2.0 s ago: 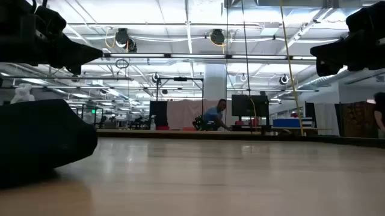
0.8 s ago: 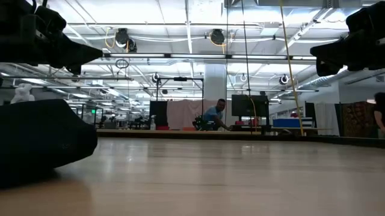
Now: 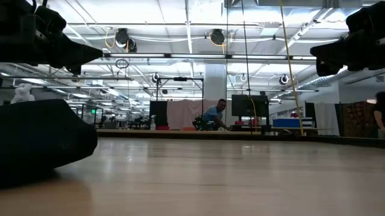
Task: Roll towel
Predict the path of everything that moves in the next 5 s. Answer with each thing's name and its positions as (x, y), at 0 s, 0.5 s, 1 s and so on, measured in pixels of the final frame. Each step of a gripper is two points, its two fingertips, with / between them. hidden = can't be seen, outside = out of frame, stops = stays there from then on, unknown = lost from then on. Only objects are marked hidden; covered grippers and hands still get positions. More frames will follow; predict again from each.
black towel with white tags: (33, 142) (33, 142) (33, 142) (33, 142) (33, 142) (33, 142) (33, 142) (33, 142) (40, 141) (56, 138) (91, 130)
robot's left gripper: (102, 55)/(102, 54) (102, 55)/(102, 54) (102, 55)/(102, 54) (102, 55)/(102, 54) (102, 55)/(101, 53) (91, 11)/(90, 9) (77, 62)/(75, 60) (23, 100)/outside (1, 117)/outside (20, 121)/(19, 121) (126, 56)/(126, 56)
robot's right gripper: (311, 52)/(311, 52) (311, 52)/(311, 52) (311, 52)/(311, 52) (311, 51)/(311, 51) (311, 51)/(311, 51) (310, 52)/(310, 52) (306, 53)/(306, 53) (306, 53)/(306, 53) (307, 53)/(307, 53) (304, 53)/(304, 53) (295, 68)/(295, 68)

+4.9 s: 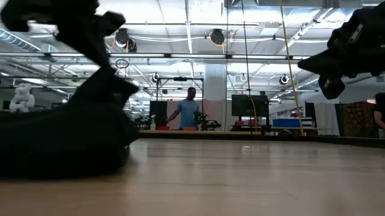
black towel with white tags: (69, 136) (153, 115) (160, 112) (162, 111) (166, 115) (193, 124) (246, 98) (251, 86) (243, 80) (238, 78) (239, 79)
robot's left gripper: (113, 65)/(112, 65) (154, 32)/(154, 32) (165, 27)/(165, 27) (167, 25)/(167, 25) (166, 27)/(166, 27) (160, 48)/(158, 47) (180, 51)/(181, 44) (219, 47)/(227, 43) (240, 26)/(247, 22) (239, 29)/(244, 24) (262, 71)/(281, 91)
robot's right gripper: (297, 66)/(297, 66) (286, 84)/(286, 85) (252, 69)/(253, 82) (198, 76)/(200, 93) (195, 67)/(194, 68) (211, 78)/(211, 79) (244, 35)/(244, 35) outside outside outside outside

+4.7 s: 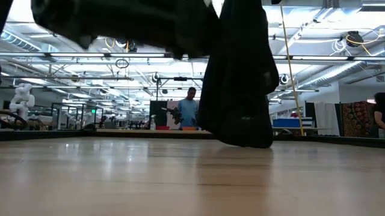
black towel with white tags: (238, 78) (239, 79) (241, 80) (244, 81) (301, 89) (308, 98) (313, 102) (319, 110) (310, 105) (302, 101) (269, 87)
robot's left gripper: (240, 53)/(254, 50) (251, 73)/(264, 98) (250, 56)/(251, 58) (239, 18)/(252, 30) outside (237, 25)/(237, 13) (257, 88)/(261, 86) (238, 89)/(239, 89) (251, 99)/(247, 94) (263, 87)/(263, 86) outside
robot's right gripper: outside outside outside outside outside (303, 7)/(303, 7) (314, 15)/(314, 15) (365, 41)/(365, 41) (352, 59)/(352, 59) (327, 48)/(327, 48) (273, 13)/(273, 13)

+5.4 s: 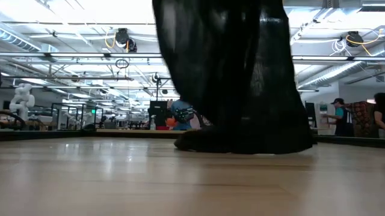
black towel with white tags: (237, 74) (283, 116) (289, 116) (294, 115) (286, 119) (280, 114) (270, 107) (269, 108) (265, 111) (262, 112) (258, 110)
robot's left gripper: outside (221, 22)/(224, 7) (261, 71)/(270, 57) (272, 95)/(284, 78) (279, 71)/(280, 70) (282, 37)/(282, 36) (262, 36)/(262, 36) (259, 32)/(259, 32) (252, 32)/(252, 33) (250, 32)/(250, 33) (243, 38)/(243, 38)
robot's right gripper: outside (287, 6)/(287, 6) (309, 47)/(309, 47) (284, 41)/(284, 41) (286, 43)/(286, 43) (328, 54)/(323, 59) (296, 4)/(284, 31) outside/(258, 1) (247, 0)/(248, 21) outside/(251, 10) outside/(246, 19)

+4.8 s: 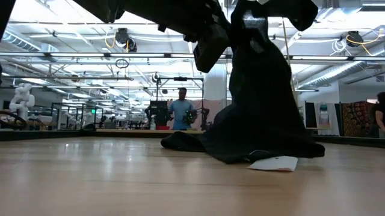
black towel with white tags: (259, 110) (256, 111) (257, 109) (263, 100) (265, 95) (263, 95) (271, 98) (278, 101) (294, 113) (310, 127) (310, 128)
robot's left gripper: (244, 37)/(244, 37) (241, 39)/(242, 40) (241, 40)/(245, 44) (224, 74)/(233, 66) (219, 79)/(227, 60) (236, 110)/(259, 92) (257, 91)/(259, 90) (213, 31)/(214, 30) (183, 110)/(170, 106) (149, 134)/(130, 148) (150, 152)/(146, 154)
robot's right gripper: outside/(252, 15) (237, 7)/(240, 21) (246, 12)/(246, 13) outside outside outside outside outside (328, 31)/(328, 31) (321, 32)/(321, 32) (322, 32)/(322, 32)

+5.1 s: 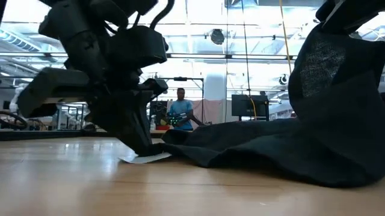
black towel with white tags: (310, 128) (301, 122) (295, 130) (289, 138) (283, 146) stops
robot's left gripper: (149, 153)/(148, 154) (144, 85)/(144, 85) (124, 119)/(123, 119) (126, 120)/(126, 120) (130, 119)/(130, 119) (133, 117)/(133, 117) (138, 113)/(138, 113) stops
robot's right gripper: (322, 33)/(322, 33) (355, 28)/(355, 28) outside outside outside outside outside outside outside outside outside

